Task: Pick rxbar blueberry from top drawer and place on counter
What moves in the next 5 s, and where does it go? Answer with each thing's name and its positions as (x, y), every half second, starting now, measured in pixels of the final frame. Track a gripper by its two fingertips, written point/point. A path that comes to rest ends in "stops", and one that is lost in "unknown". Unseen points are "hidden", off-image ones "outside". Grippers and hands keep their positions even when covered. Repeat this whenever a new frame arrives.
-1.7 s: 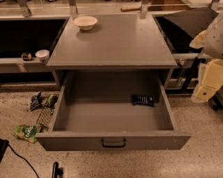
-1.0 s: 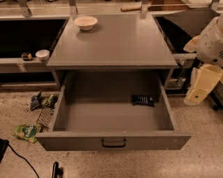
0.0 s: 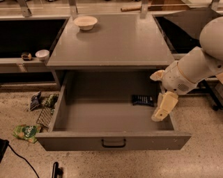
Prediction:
robot gripper with tan fingers: (151, 78)/(153, 119) (153, 80)/(155, 121) (157, 85)/(158, 122) (159, 88)/(158, 123) (155, 88)/(155, 120) (150, 87)/(149, 117) (145, 89)/(142, 116) (144, 90)/(142, 116) (142, 89)/(140, 117) (140, 89)/(139, 117) (140, 91)/(139, 116)

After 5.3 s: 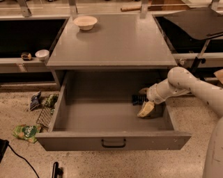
dark blue rxbar: (143, 100) (143, 101) (143, 104) (145, 104) (148, 102) (148, 96) (146, 87) (145, 77) (143, 72) (140, 63) (137, 47)
robot gripper with tan fingers: (139, 92)/(138, 116) (139, 94)/(138, 113) (137, 98)/(137, 107) (139, 97)/(139, 106) (142, 94)/(141, 104) (142, 89)/(141, 100) (138, 80)/(138, 92) (138, 70)/(138, 83) (135, 65)/(136, 79) (133, 56)/(134, 71) (130, 39)/(132, 55)

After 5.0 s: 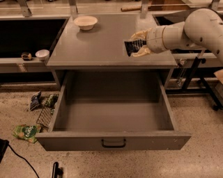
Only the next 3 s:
dark blue rxbar: (137, 47) (133, 46) (121, 38) (111, 27) (106, 25) (102, 28) (99, 31)
robot gripper with tan fingers: (130, 39)/(132, 55) (127, 38)/(128, 54) (115, 30)/(117, 46) (105, 19)/(107, 36) (100, 14)/(100, 32) (97, 12)/(96, 32) (93, 9)/(91, 32)

